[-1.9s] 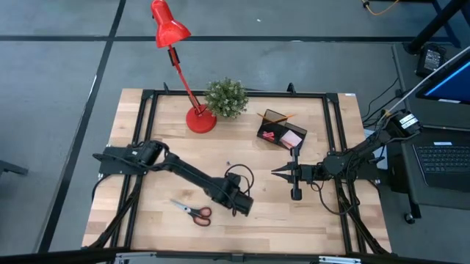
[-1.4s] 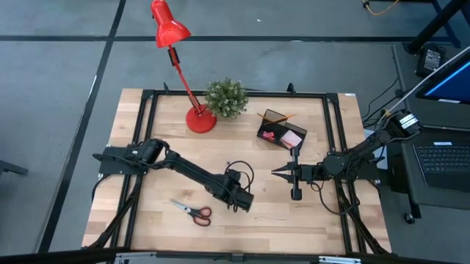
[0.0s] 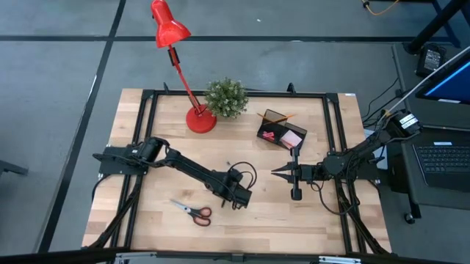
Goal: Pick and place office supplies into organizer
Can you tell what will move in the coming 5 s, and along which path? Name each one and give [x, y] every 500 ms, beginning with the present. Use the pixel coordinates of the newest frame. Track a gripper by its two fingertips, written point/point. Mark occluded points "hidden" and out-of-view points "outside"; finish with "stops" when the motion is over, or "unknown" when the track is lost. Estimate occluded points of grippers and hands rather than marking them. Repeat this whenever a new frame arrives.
black pen: hidden hidden hidden [245, 153] [256, 143] [266, 132] [267, 118] [269, 112] [270, 125] [273, 137] [273, 138]
robot's left gripper: [226, 187]/[229, 190] [228, 187]/[229, 189] [232, 177]/[233, 179] [239, 154]/[240, 156] [253, 147]/[253, 149] [269, 133]/[270, 135] [271, 117]/[271, 119] [268, 112]/[269, 114] [270, 126]/[270, 128] [271, 139]/[271, 141] [271, 136]/[271, 138]
robot's right gripper: [272, 174]/[272, 172] [272, 174]/[272, 172] [272, 174]/[272, 172] [272, 173]/[272, 171] [272, 173]/[272, 171] [275, 179]/[275, 177] [275, 180]/[275, 178] [274, 175]/[274, 173] [273, 155]/[274, 153] [270, 149]/[272, 143] [269, 148]/[274, 138]

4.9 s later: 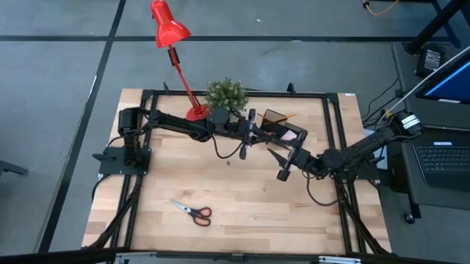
black pen: [273, 138] [272, 140] [271, 142] [271, 140] [274, 131] [276, 122] [278, 114] [276, 111] [273, 112] [272, 113] [271, 115]
robot's left gripper: [272, 138]/[271, 140] [271, 139]/[271, 140] [272, 143]/[271, 145] [272, 143]/[271, 146] [267, 133]/[266, 138] [254, 144]/[254, 144] [249, 150]/[249, 150] [248, 155]/[248, 156] stops
robot's right gripper: [268, 148]/[272, 139] [271, 144]/[277, 135] [269, 142]/[274, 134] [270, 141]/[270, 140] [273, 139]/[274, 137] [274, 125]/[275, 124] [277, 111]/[278, 110] [274, 107]/[275, 106] [271, 110]/[272, 109] stops

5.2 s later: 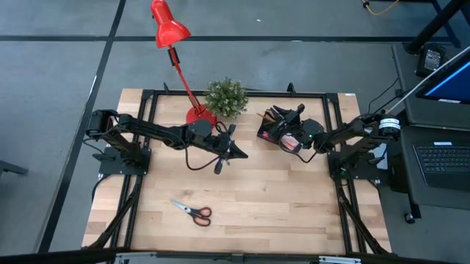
robot's left gripper: [248, 157]/[248, 157] [248, 155]/[248, 155] [247, 168]/[247, 168] [243, 185]/[243, 185] [234, 197]/[234, 197] [213, 206]/[213, 206] [207, 202]/[206, 208] [207, 202]/[205, 209] [206, 203]/[204, 210] [210, 205]/[208, 212] [207, 207]/[205, 213]
robot's right gripper: [271, 108]/[273, 106] [269, 120]/[270, 118] [265, 162]/[265, 162] [268, 177]/[268, 176] [263, 197]/[261, 189] [253, 210]/[252, 201] [246, 211]/[246, 202] stops

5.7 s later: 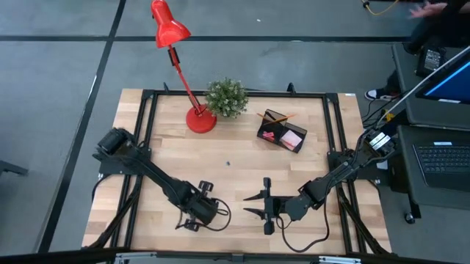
red-handled scissors: hidden [206, 203] [220, 183] [229, 167] [230, 161] [232, 156] [232, 155] [233, 154] [237, 150] [253, 136] [272, 119]
robot's left gripper: [207, 208]/[207, 209] [214, 189]/[214, 190] [228, 176]/[228, 177] [228, 152]/[228, 153] [231, 145]/[231, 146] [231, 145]/[231, 146] [230, 148]/[231, 149] [227, 146]/[230, 152] [215, 142]/[220, 149] [214, 149]/[214, 150] [215, 154]/[215, 154]
robot's right gripper: [244, 208]/[244, 200] [244, 210]/[244, 202] [247, 211]/[248, 203] [247, 194]/[250, 186] [240, 171]/[244, 164] [234, 163]/[238, 156] [237, 156]/[239, 153] [238, 154]/[239, 153] [243, 153]/[244, 152] [257, 142]/[258, 141] [278, 122]/[279, 121]

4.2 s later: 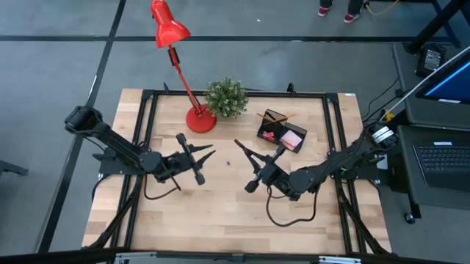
red-handled scissors: [240, 147] [262, 129] [278, 112] [277, 113] [278, 116] [276, 119] stops
robot's left gripper: [214, 145]/[216, 150] [214, 150]/[214, 150] [216, 155]/[216, 155] [216, 154]/[216, 154] [216, 155]/[216, 155] [216, 155]/[216, 155] [216, 153]/[216, 153] [216, 160]/[216, 160] [219, 162]/[220, 167] [225, 166]/[227, 171] [225, 164]/[226, 169]
robot's right gripper: [245, 151]/[246, 150] [267, 134]/[268, 133] [281, 116]/[282, 115] [280, 116]/[281, 115] [281, 118]/[283, 117] [281, 115]/[285, 112] [271, 119]/[275, 114] [263, 154]/[263, 153] [257, 162]/[257, 162] [257, 167]/[257, 167] [257, 167]/[257, 167]

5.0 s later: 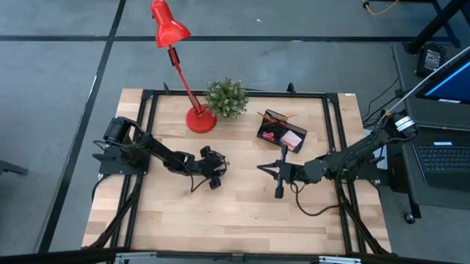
robot's left gripper: [225, 164]/[226, 169] [225, 160]/[227, 167] [225, 160]/[227, 167] [227, 161]/[229, 168] [228, 162]/[230, 169] [226, 162]/[228, 169] [226, 164]/[228, 170] [227, 166]/[227, 168] [227, 163]/[228, 166] [230, 159]/[230, 162] [235, 159]/[235, 162]

